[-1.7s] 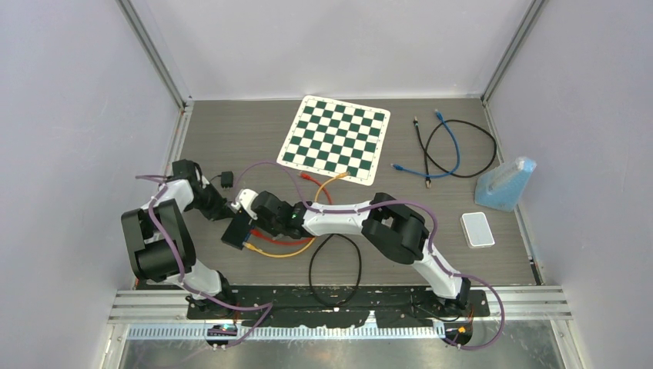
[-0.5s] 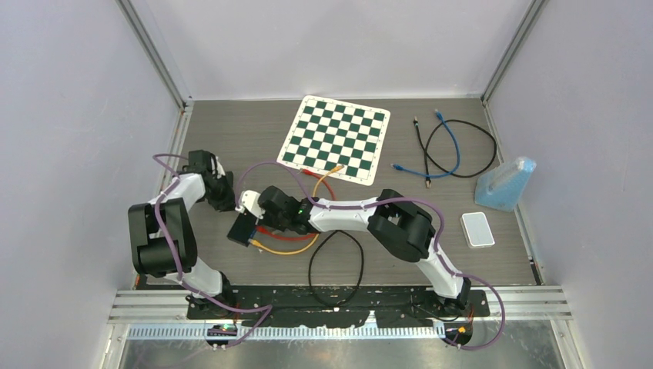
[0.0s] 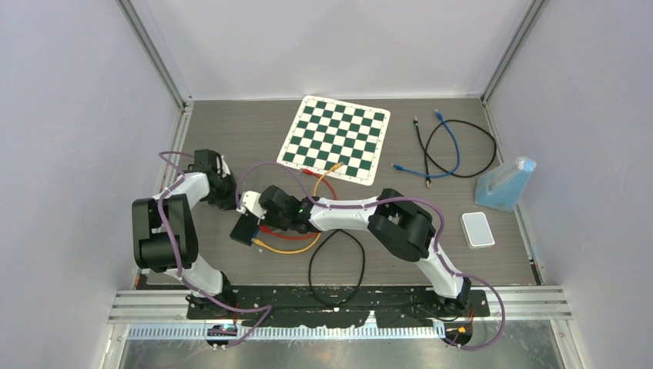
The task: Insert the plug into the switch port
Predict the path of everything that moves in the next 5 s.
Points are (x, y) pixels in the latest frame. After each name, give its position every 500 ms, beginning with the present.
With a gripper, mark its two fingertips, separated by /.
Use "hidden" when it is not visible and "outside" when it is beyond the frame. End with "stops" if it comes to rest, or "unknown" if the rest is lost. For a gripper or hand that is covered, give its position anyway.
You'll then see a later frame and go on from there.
black network switch: (246, 225) (246, 223) (247, 221) (247, 218) (249, 217) (249, 215) (246, 212) (247, 217) (257, 210) (266, 198) (269, 193)
red ethernet cable: (305, 212) (305, 212) (304, 211) (304, 211) (305, 211) (305, 211) (301, 211) (303, 204) (310, 198) (317, 193) (319, 192)
robot's left gripper: (246, 207)/(247, 207) (250, 204)/(251, 204) (253, 198)/(253, 198) (255, 196)/(255, 195) (257, 195)/(257, 194) (259, 194)/(259, 194) (270, 195)/(271, 195) (261, 200)/(264, 197) (241, 202)/(251, 195) (244, 189)/(257, 181) (260, 184)/(268, 177)
robot's right gripper: (273, 218)/(274, 217) (273, 218)/(273, 217) (272, 216)/(273, 215) (274, 212)/(274, 211) (276, 212)/(276, 210) (278, 211)/(279, 210) (264, 203)/(265, 202) (272, 203)/(273, 202) (280, 205)/(281, 204) (293, 189)/(294, 187) (294, 186)/(294, 184)

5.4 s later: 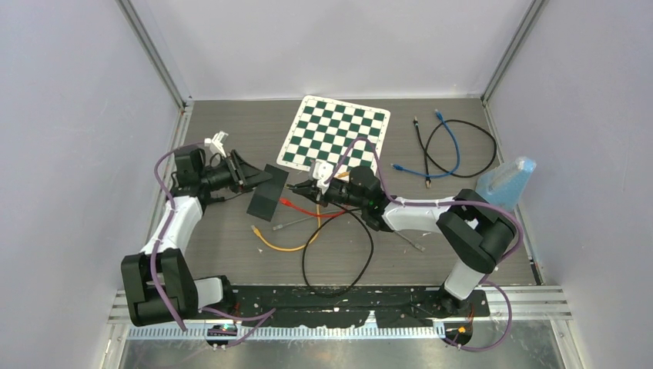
black network switch: (267, 193) (263, 188) (258, 183) (255, 183) (253, 187) (252, 190) (252, 193) (257, 199) stops
yellow ethernet cable: (304, 218) (304, 218) (304, 218) (304, 218) (304, 218) (304, 217) (313, 216) (316, 216) stops
robot's left gripper: (270, 179)/(271, 177) (271, 174)/(273, 171) (261, 173)/(262, 169) (252, 171)/(255, 167) (250, 176)/(253, 171) (250, 179)/(253, 175) (250, 182)/(253, 178) (258, 188)/(260, 184) (262, 191)/(264, 187) stops
robot's right gripper: (293, 188)/(294, 187) (291, 185)/(291, 184) (288, 187)/(294, 172) (273, 224)/(284, 213) (253, 239)/(263, 230) (254, 239)/(263, 231) (280, 245)/(280, 245) (286, 243)/(286, 243) (287, 235)/(287, 234) (282, 229)/(283, 228) (284, 228)/(284, 228)

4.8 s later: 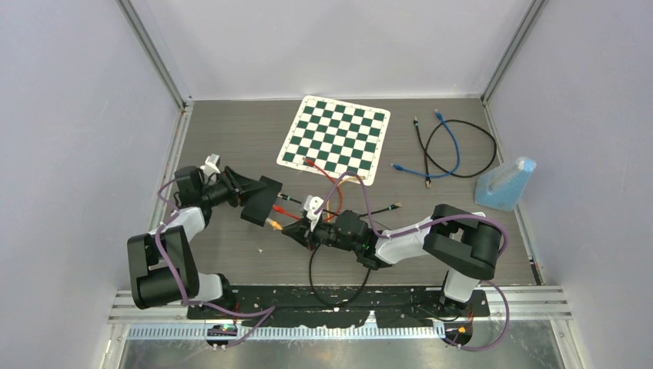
robot's right gripper: (283, 228)/(283, 228) (283, 228)/(284, 227) (279, 228)/(279, 227) (275, 229)/(276, 229) (275, 231)/(275, 230) (275, 233)/(275, 232) (272, 237)/(272, 237) (271, 235)/(271, 234) stops

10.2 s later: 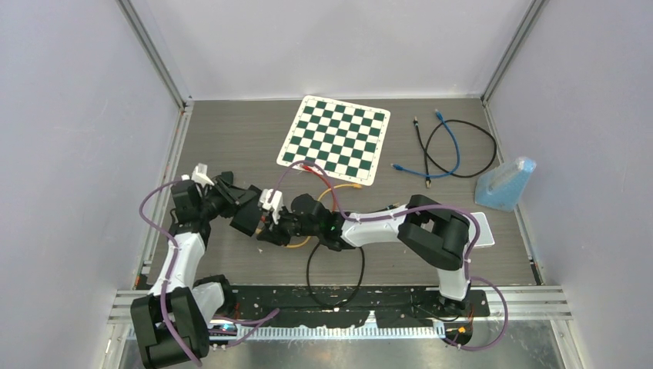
black network switch: (249, 211) (248, 213) (244, 222) (241, 229) (241, 236) stops
yellow ethernet cable: (309, 218) (311, 214) (305, 219) (300, 221) (296, 220) stops
red ethernet cable: (305, 204) (306, 204) (299, 212) stops
black power adapter with cord: (227, 186) (227, 186) (227, 186) (227, 186) (227, 186) (227, 186) (227, 186) (227, 186) (242, 187) (268, 187) (292, 187)
robot's left gripper: (252, 198)/(255, 194) (247, 199)/(251, 196) (242, 211)/(246, 207) (240, 219)/(244, 215) (225, 220)/(236, 209) (216, 212)/(231, 201) (207, 182)/(223, 172) (221, 181)/(236, 172) (232, 181)/(241, 177) (266, 168)/(276, 167) (295, 191)/(305, 191)
robot's right gripper: (258, 235)/(259, 232) (260, 236)/(262, 233) (286, 229)/(295, 210) (310, 217)/(325, 198) (330, 210)/(349, 195) (348, 212)/(370, 203) (358, 218)/(380, 211) (359, 217)/(382, 207) stops

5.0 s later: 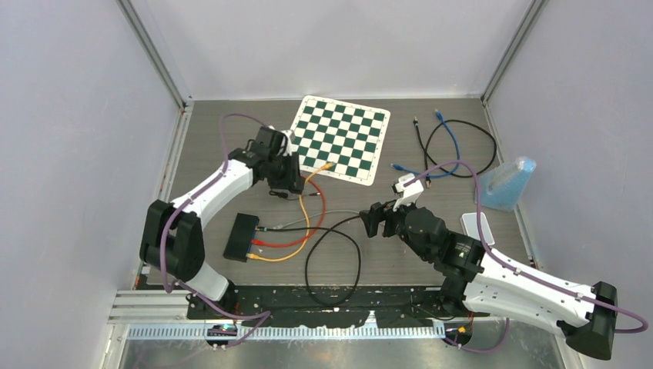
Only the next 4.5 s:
black power adapter with cord: (292, 188) (292, 186) (292, 185) hidden (299, 194) (296, 195) (292, 197) (287, 197) (287, 198) (293, 203)
robot's left gripper: (292, 187)/(302, 187) (310, 200)/(319, 199) (291, 180)/(302, 180) (271, 162)/(282, 162) (306, 195)/(318, 194) (276, 180)/(299, 175) (221, 211)/(246, 193) (213, 217)/(238, 199) (205, 217)/(231, 199) (213, 216)/(239, 200)
robot's right gripper: (361, 212)/(385, 203) (356, 213)/(380, 204) (357, 212)/(381, 202) (362, 211)/(386, 201) (363, 211)/(388, 202) (349, 196)/(373, 193) (291, 178)/(315, 177) (267, 187)/(288, 183) (269, 191)/(286, 188) (288, 199)/(289, 199)

